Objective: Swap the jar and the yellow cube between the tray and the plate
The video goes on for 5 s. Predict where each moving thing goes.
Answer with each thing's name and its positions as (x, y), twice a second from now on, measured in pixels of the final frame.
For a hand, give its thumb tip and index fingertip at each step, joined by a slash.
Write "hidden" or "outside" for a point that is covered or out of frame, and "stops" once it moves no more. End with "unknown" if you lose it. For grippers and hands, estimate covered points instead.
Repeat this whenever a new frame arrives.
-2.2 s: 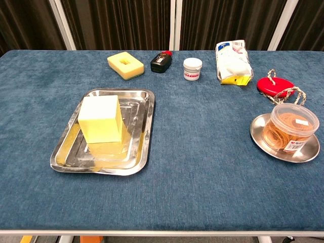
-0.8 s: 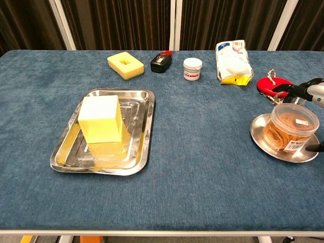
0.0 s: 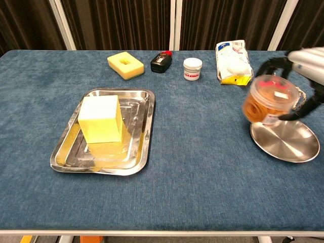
clear jar of orange rubber bands: (270, 100) (212, 95) (186, 98) stops
yellow cube: (101, 119) (101, 119) (101, 119) (101, 119) (101, 119) (101, 119) (100, 120) (112, 114) (158, 122) (197, 140) (205, 146)
left robot hand: outside outside outside outside (56, 128)/(83, 66) (71, 132)/(97, 74) (88, 133)/(112, 80) (103, 126)/(125, 70) (148, 136)/(173, 76) (185, 155)/(215, 95) (175, 129)/(204, 69)
right robot hand: (278, 118)/(256, 77) (220, 108)/(198, 74) (198, 107)/(176, 69) (233, 86)/(210, 28) outside outside outside outside outside outside outside

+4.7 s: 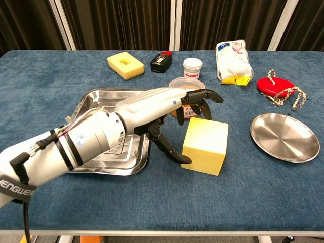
clear jar of orange rubber bands: (186, 98) (186, 98) (186, 98) (187, 98) (187, 97) (174, 91) (114, 86) (108, 101) (115, 111) stops
left robot hand: (191, 161)/(223, 101) (161, 101)/(188, 40) (165, 91)/(190, 38) (182, 110)/(209, 67) (185, 115)/(209, 83) (175, 106)/(194, 78) (116, 101)/(134, 72) (110, 117)/(129, 84) (102, 112)/(126, 68) outside outside
right robot hand: outside outside outside outside outside outside outside outside outside (323, 102)/(297, 36) (269, 142)/(222, 75)

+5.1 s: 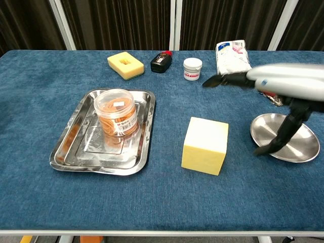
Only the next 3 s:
yellow cube: (205, 146) (205, 146) (208, 135) (262, 116) (297, 122) (291, 126) (290, 126)
right robot hand: (255, 152)/(203, 85) (227, 168)/(184, 103) (213, 158)/(178, 93) (263, 134)/(235, 69) (297, 136)/(272, 77) (301, 137)/(273, 76) outside

